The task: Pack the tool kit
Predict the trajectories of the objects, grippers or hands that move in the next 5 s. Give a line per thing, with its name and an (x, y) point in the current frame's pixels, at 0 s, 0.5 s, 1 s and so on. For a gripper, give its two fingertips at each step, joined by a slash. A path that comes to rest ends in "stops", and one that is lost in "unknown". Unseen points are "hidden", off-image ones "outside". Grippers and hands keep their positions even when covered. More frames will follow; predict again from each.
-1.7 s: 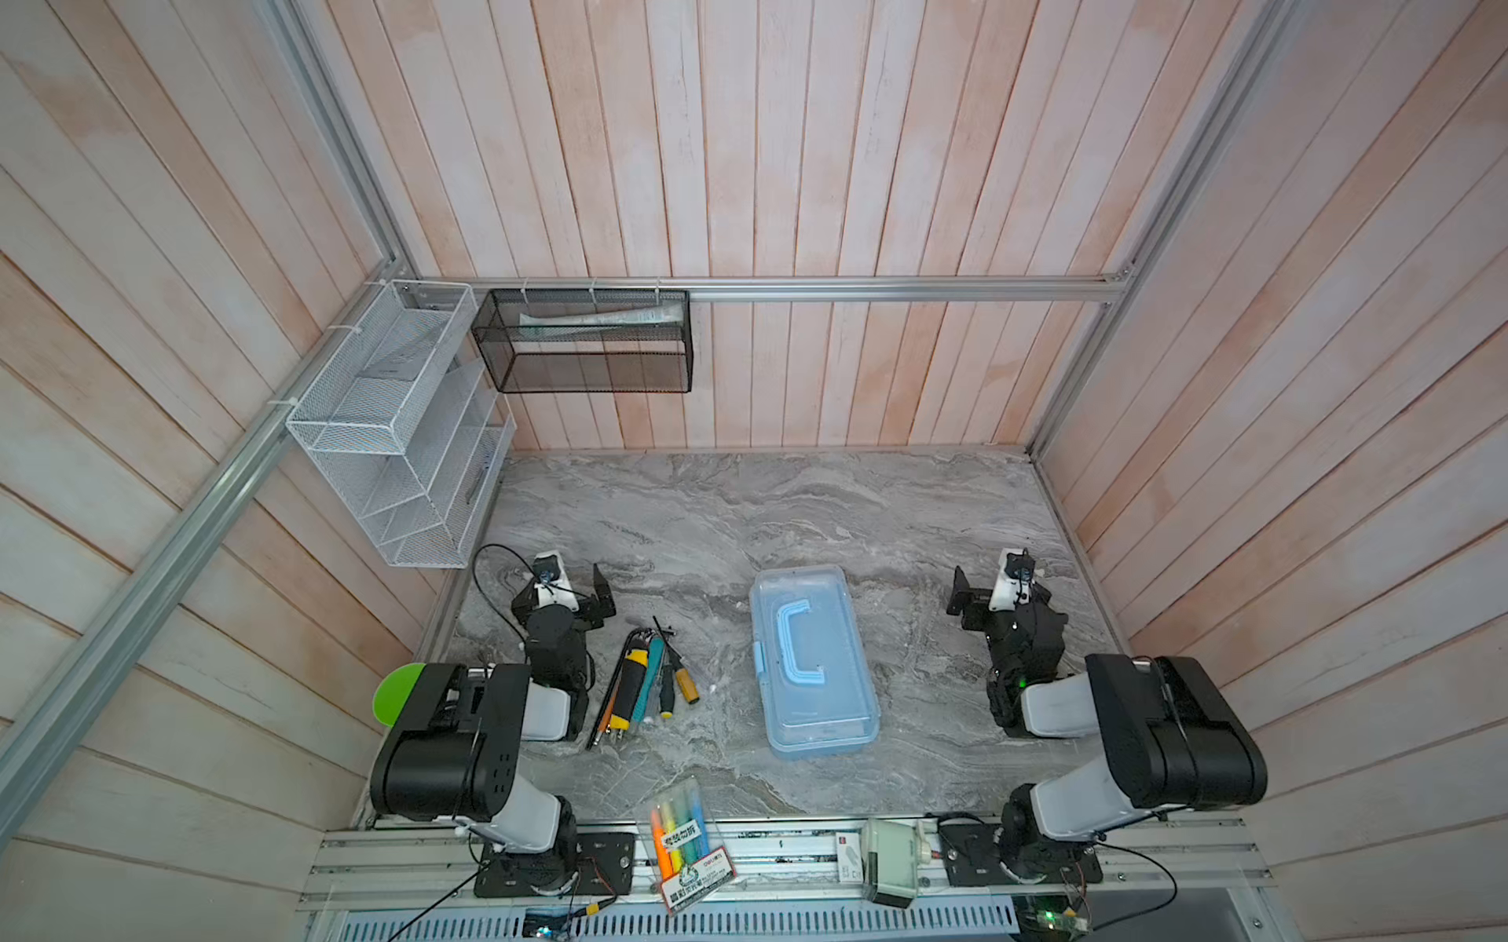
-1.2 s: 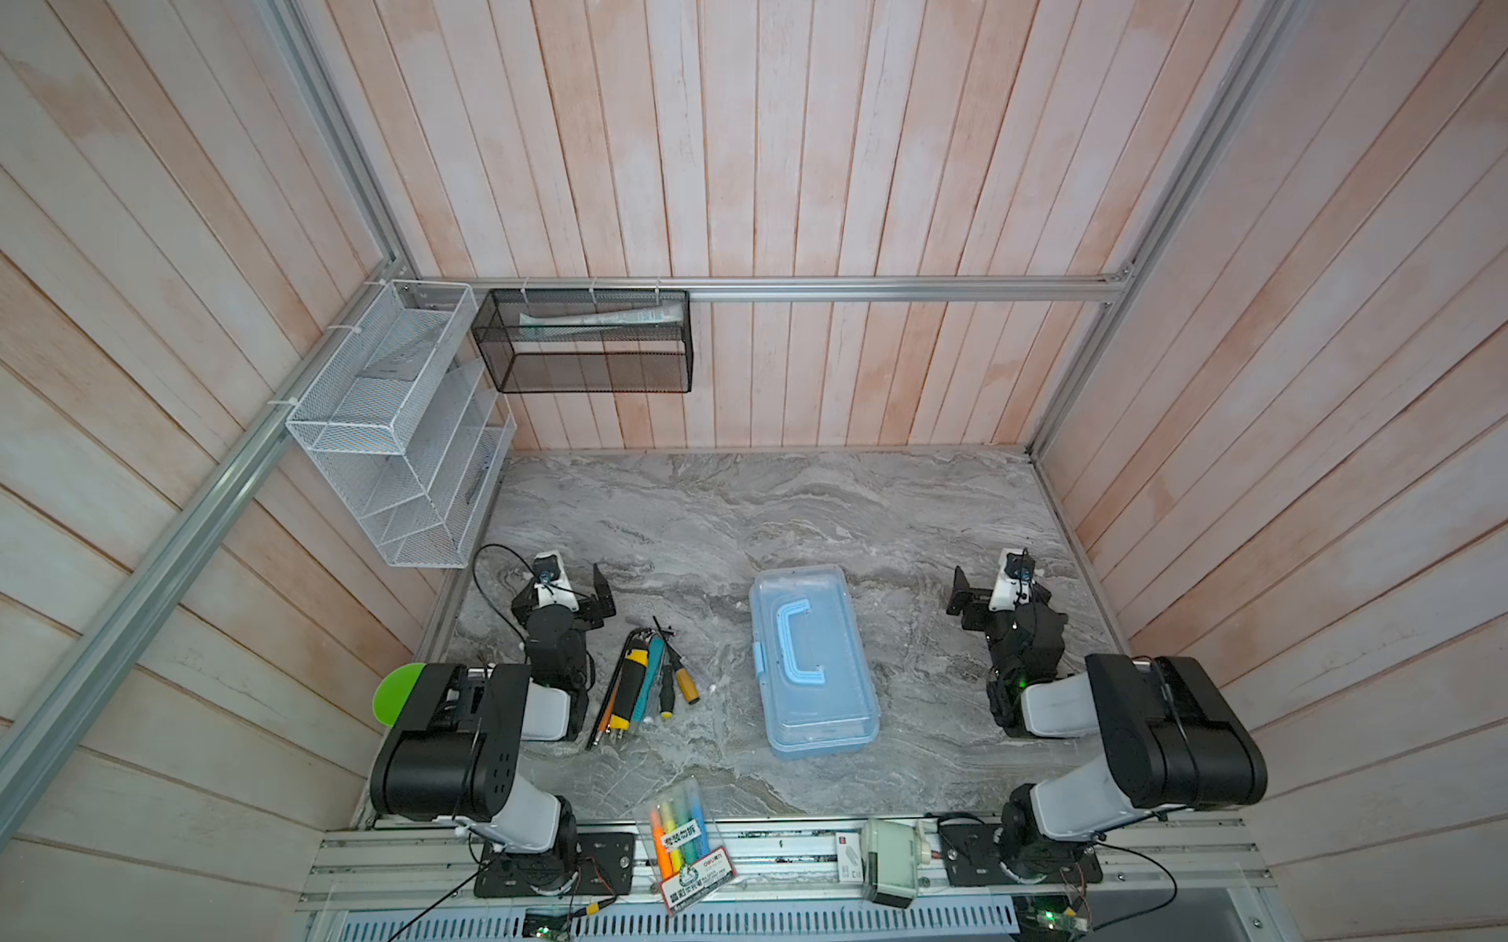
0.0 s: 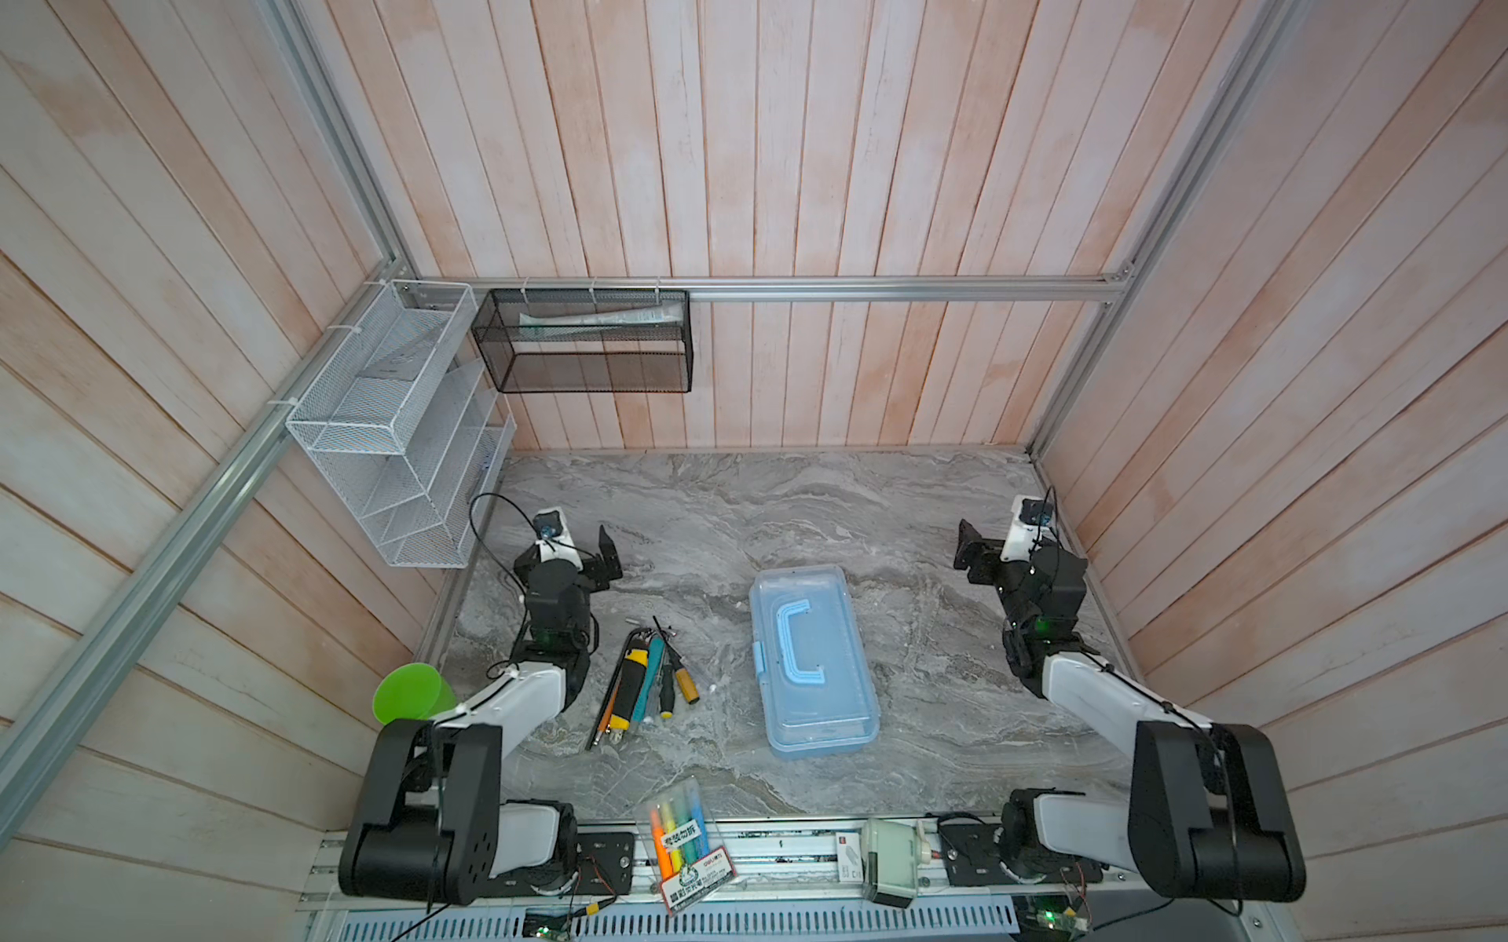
left gripper: (544, 528)/(601, 523) (618, 571)/(655, 569) (692, 614)/(709, 615) (728, 636)/(738, 640) (738, 642)/(748, 647) (742, 637)/(752, 643) (746, 633)/(756, 639) (750, 629)/(759, 636) (753, 628)/(762, 636) (749, 626)/(759, 635) (738, 633)/(747, 640)
right gripper: (961, 518)/(1015, 518) (881, 560)/(920, 551) (800, 602)/(825, 585) (763, 622)/(781, 602) (756, 626)/(773, 608) (756, 625)/(771, 609) (756, 623)/(769, 609) (761, 622)/(772, 611) (788, 609)/(800, 599) (799, 611)/(806, 592) (780, 648)/(774, 618)

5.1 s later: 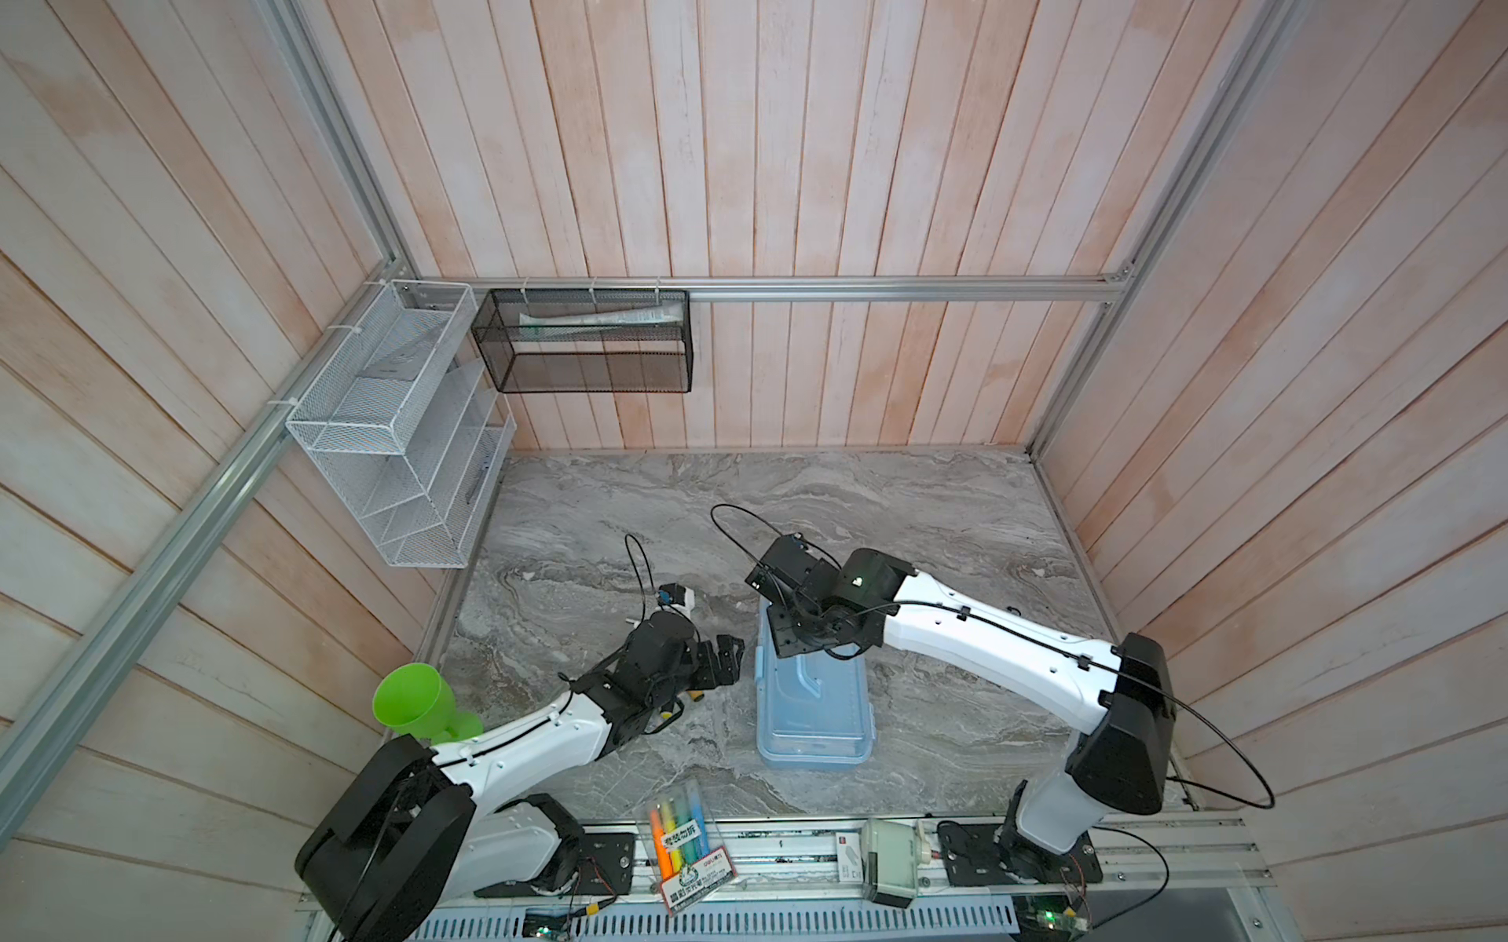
blue toolbox with clear lid: (813, 671) (813, 671) (808, 666) (802, 660) (786, 644) (771, 619) (794, 617) (800, 620) (802, 626) (802, 633) (799, 638)
left gripper: (735, 636)/(745, 643) (733, 638)/(742, 643) (730, 634)/(740, 638) (727, 629)/(737, 634) (720, 625)/(729, 629) (714, 619)/(724, 623) (735, 604)/(744, 610) (755, 579)/(771, 589) (773, 570)/(795, 587) (788, 575)/(811, 597) (795, 568)/(818, 591)
right gripper: (778, 652)/(770, 622) (775, 655)/(770, 629) (783, 651)/(779, 628) (790, 647)/(787, 627) (787, 627)/(788, 613) (789, 594)/(794, 589) (831, 597)/(836, 592) (841, 600)/(846, 595) (839, 605)/(844, 600) (834, 609)/(838, 604) (829, 612)/(834, 605)

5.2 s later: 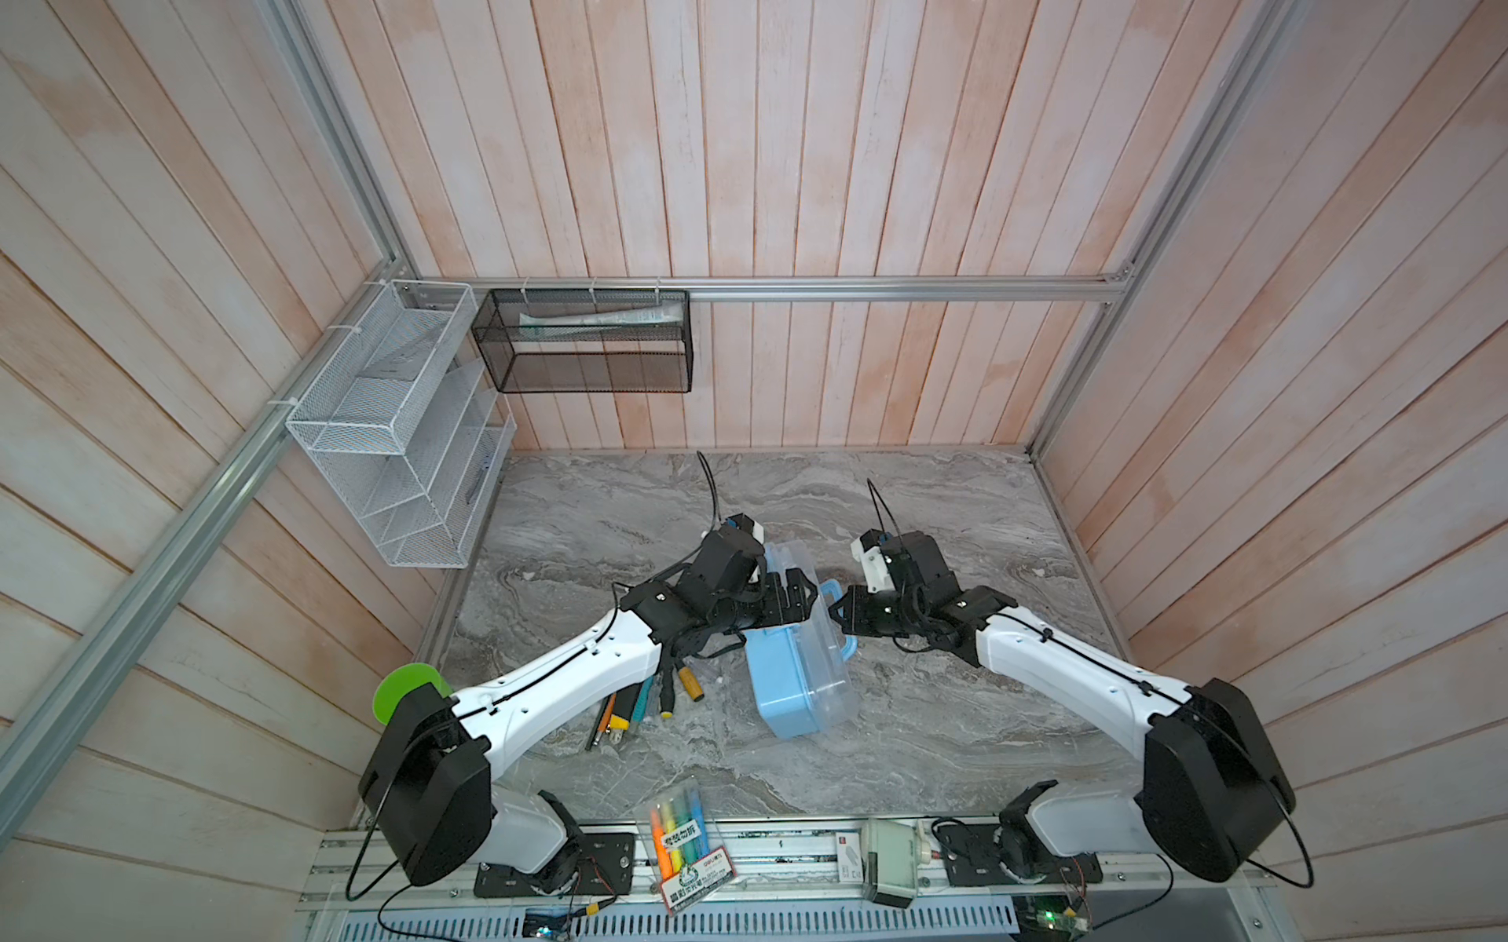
left gripper: (796, 568)/(818, 591) (801, 571)/(829, 591) (811, 579)/(846, 598) (778, 584)/(808, 605) (747, 598)/(770, 615) (737, 606)/(757, 619) (737, 615)/(756, 629) (742, 626)/(756, 641) (748, 623)/(762, 637) stops

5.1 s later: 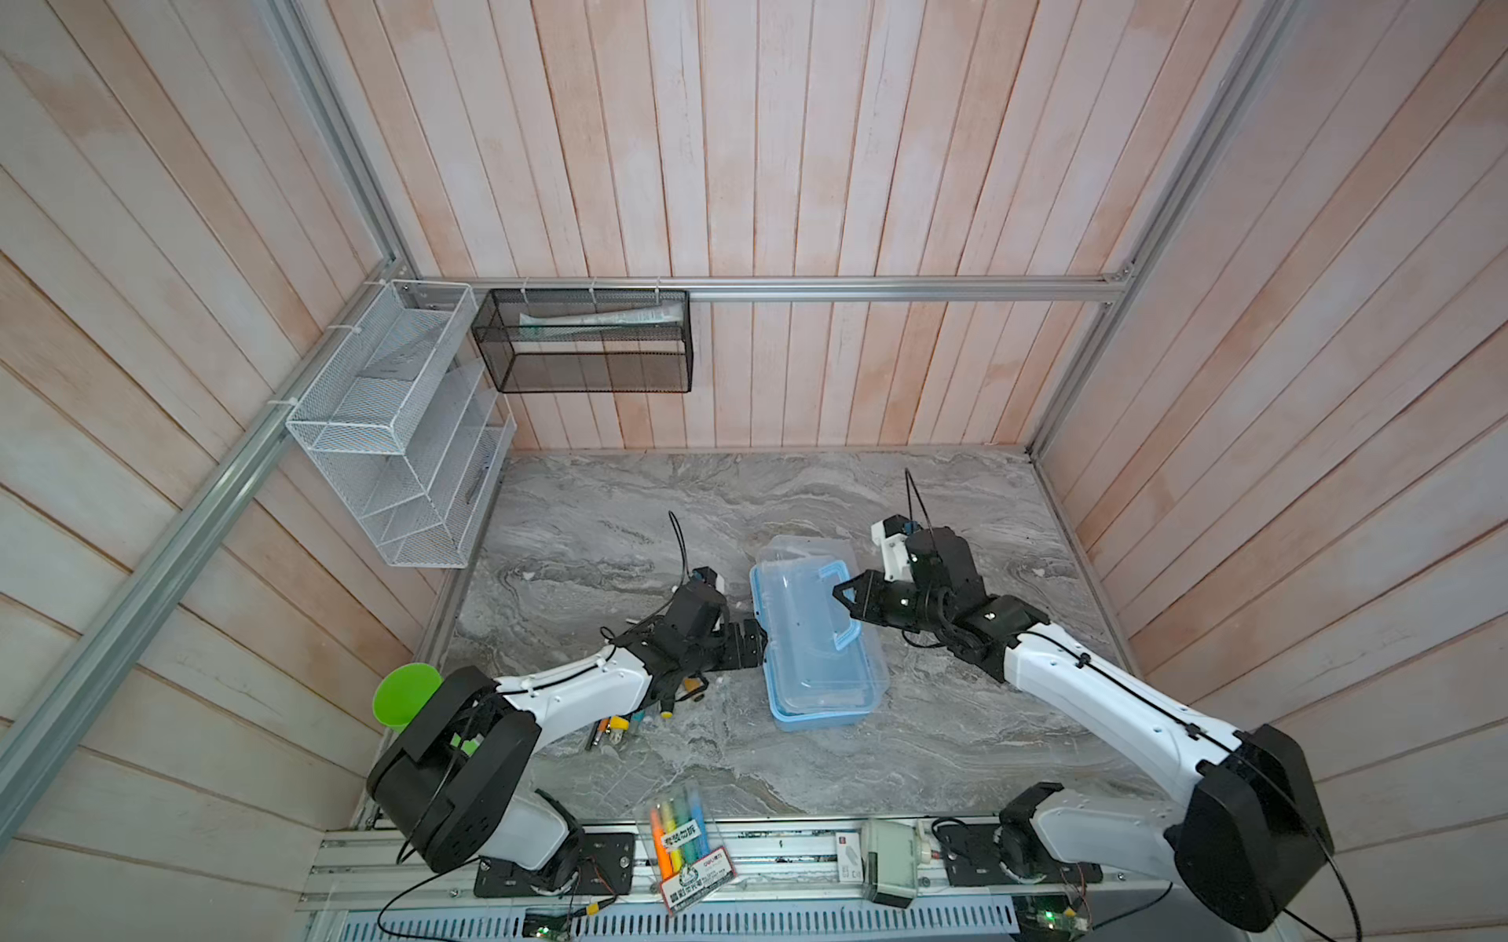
blue toolbox with clear lid: (818, 638) (822, 629) (835, 628) (848, 627) (859, 627) (870, 631) (883, 637) stops
left gripper: (754, 619)/(768, 636) (756, 617)/(770, 633) (765, 621)/(778, 638) (773, 625)/(786, 642) (781, 628)/(794, 645) (786, 627)/(806, 646) (797, 633)/(819, 652) (795, 627)/(813, 642) (741, 607)/(758, 613) (651, 605)/(675, 605) (561, 603)/(591, 596)
right gripper: (832, 591)/(836, 586) (865, 582)/(870, 577) (895, 585)/(900, 580) (925, 588)/(930, 584) (953, 593)/(958, 588) (969, 605)/(975, 593) (970, 617)/(976, 591) (951, 600)/(951, 574) (886, 600)/(886, 576) (786, 645)/(799, 626) (686, 690)/(712, 676)

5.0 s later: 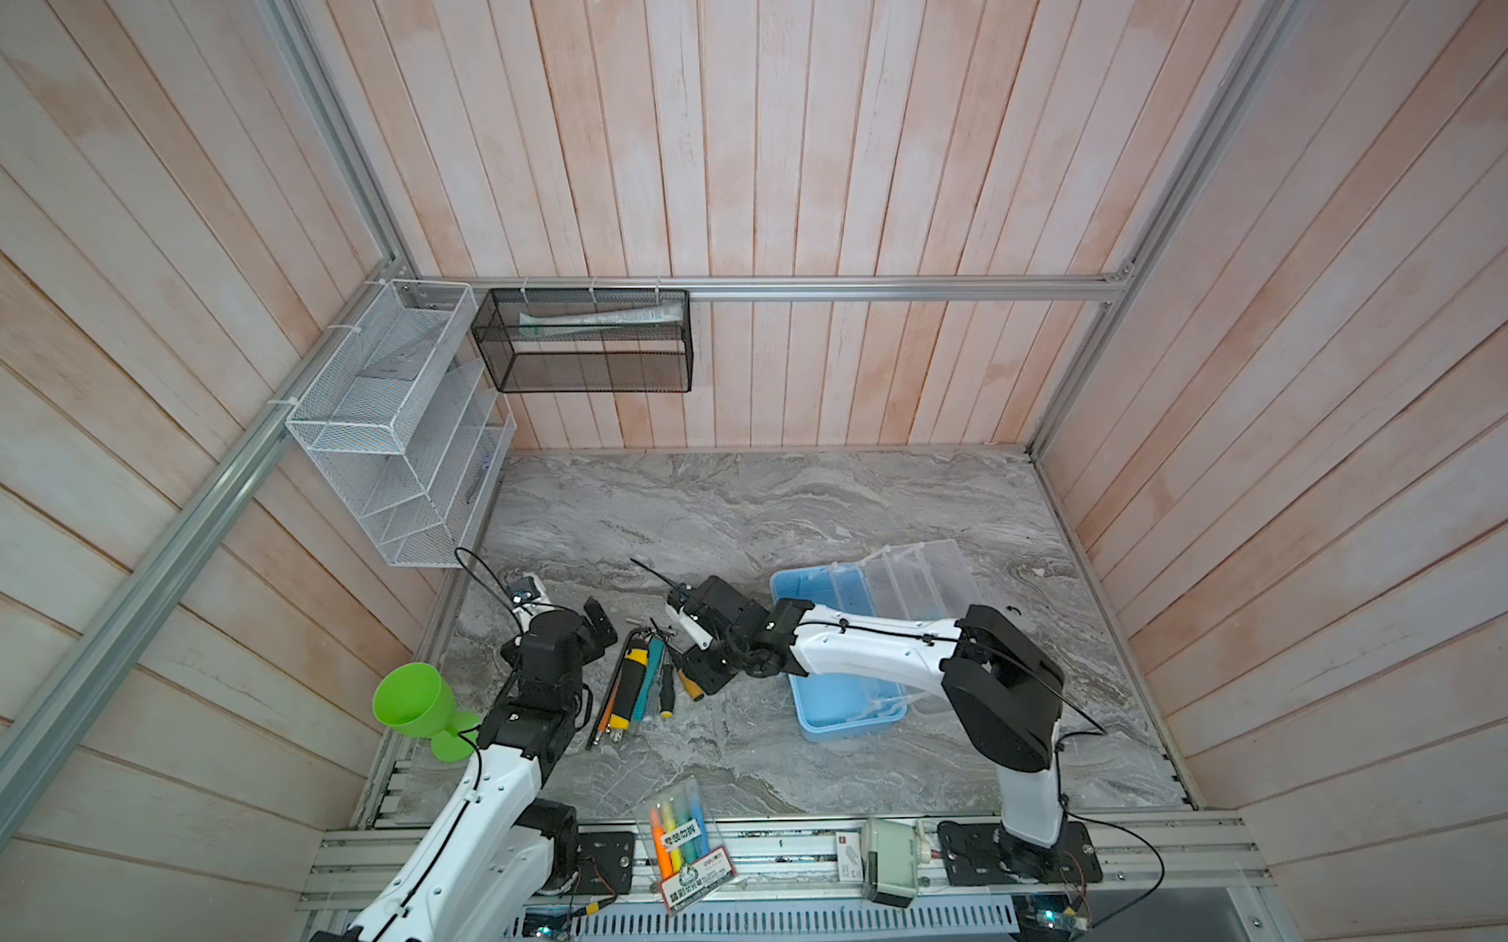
orange-handled screwdriver: (679, 666) (679, 666) (679, 666) (677, 663) (671, 649) (710, 608) (819, 553) (905, 559) (921, 582) (919, 597) (922, 604)
right gripper: (686, 690)/(712, 676) (682, 694)/(703, 685) (683, 699)/(700, 692) (685, 697)/(696, 692) (687, 686)/(697, 681) (732, 652)/(741, 648) (830, 609)/(840, 606) (907, 612)/(917, 609) (921, 633)/(931, 631) (917, 640)/(926, 638) (892, 638)/(913, 633)

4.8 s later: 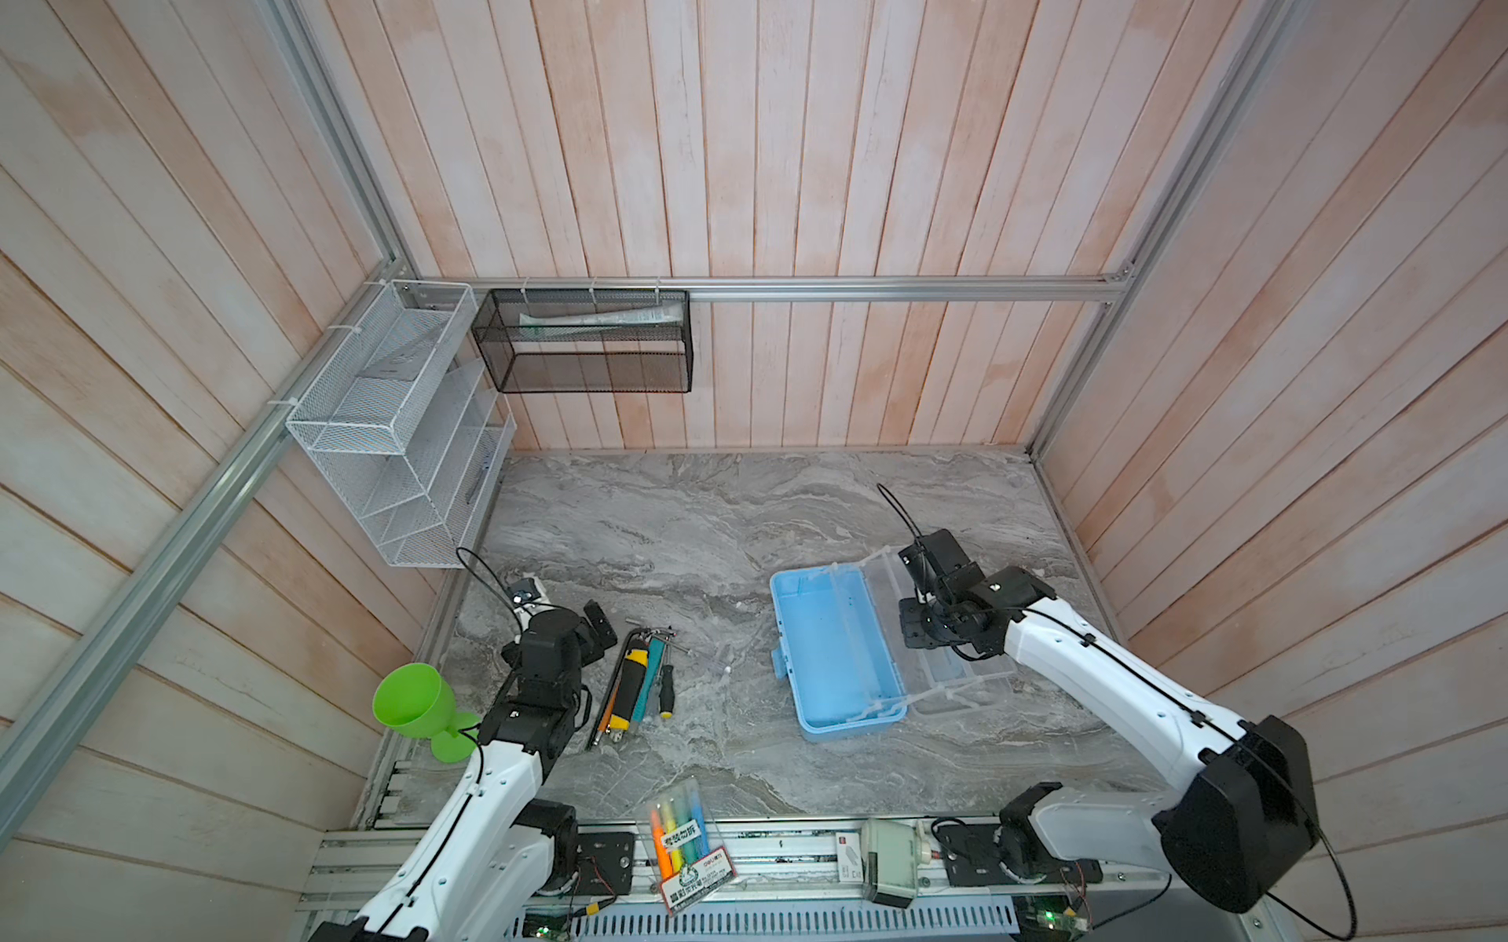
right gripper: (909, 643)/(931, 638) (865, 631)/(886, 624) (740, 664)/(756, 659) (720, 678)/(736, 675) (714, 683)/(727, 681) (719, 685)/(728, 683) (742, 662)/(752, 659) (818, 626)/(825, 624) (887, 631)/(894, 629) (914, 639)/(923, 637) (912, 639)/(927, 637)

